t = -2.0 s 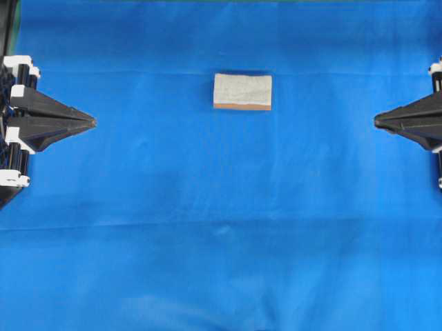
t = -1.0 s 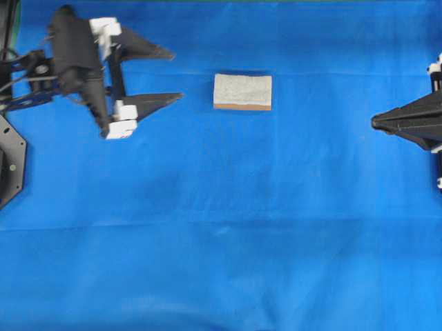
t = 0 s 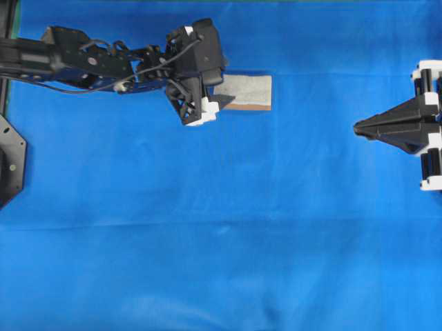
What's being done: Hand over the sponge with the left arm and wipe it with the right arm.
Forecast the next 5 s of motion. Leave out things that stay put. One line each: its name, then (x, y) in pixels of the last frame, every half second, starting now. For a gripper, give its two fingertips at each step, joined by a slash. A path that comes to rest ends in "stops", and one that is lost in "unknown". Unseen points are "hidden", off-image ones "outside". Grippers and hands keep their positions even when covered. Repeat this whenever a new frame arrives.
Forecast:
grey and orange sponge: (242, 92) (242, 92) (242, 91) (244, 85) (249, 101) (251, 133) (251, 134) (251, 135) stops
robot's left gripper: (230, 59)/(239, 104) (230, 72)/(238, 114) (229, 72)/(237, 113) (231, 70)/(236, 92) (238, 94)/(241, 121) (239, 123)/(243, 149) stops
robot's right gripper: (362, 136)/(360, 121) (360, 128)/(359, 113) (360, 125)/(359, 111) (358, 125)/(358, 111) (358, 125)/(358, 111) (352, 125)/(352, 111) (318, 155)/(315, 111) (281, 160)/(282, 106) (257, 158)/(259, 108) (254, 162)/(257, 114) (256, 155)/(258, 121)

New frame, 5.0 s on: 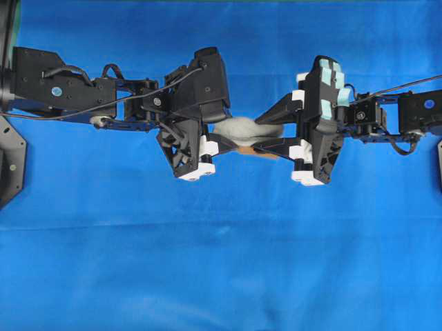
grey and orange sponge: (249, 137) (262, 139) (279, 142) (261, 146) (247, 151) (247, 135) (246, 124) (242, 149) (244, 131) (244, 126) (239, 161)
robot's left gripper: (239, 125)/(242, 149) (222, 112)/(228, 160) (184, 112)/(188, 160) stops
robot's right gripper: (256, 155)/(258, 121) (269, 156)/(270, 125) (290, 157)/(291, 128) (265, 158)/(267, 130) (251, 166)/(253, 141) (249, 143)/(254, 119) (250, 125)/(256, 103) (248, 179)/(250, 156) (249, 129)/(255, 108) (247, 150)/(251, 128) (247, 184)/(249, 163)

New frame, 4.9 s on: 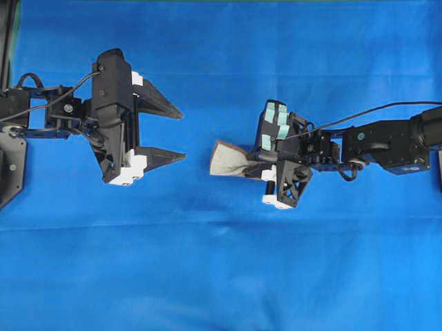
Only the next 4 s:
grey and orange sponge: (239, 161) (240, 159) (240, 149) (240, 141) (239, 140) (238, 138) (238, 138) (239, 141) (239, 141)
robot's left gripper: (182, 113)/(185, 161) (182, 113)/(185, 161) (182, 114)/(185, 162) (182, 114)/(185, 162) (182, 114)/(185, 162) (182, 114)/(185, 162) (182, 114)/(185, 162) (182, 114)/(185, 162) (169, 108)/(171, 158)
robot's right gripper: (246, 184)/(249, 162) (247, 165)/(250, 145) (246, 155)/(250, 135) (245, 147)/(250, 127) (244, 156)/(253, 119) (240, 154)/(249, 115) (241, 154)/(250, 114) (240, 148)/(247, 102) (278, 146)/(282, 94)

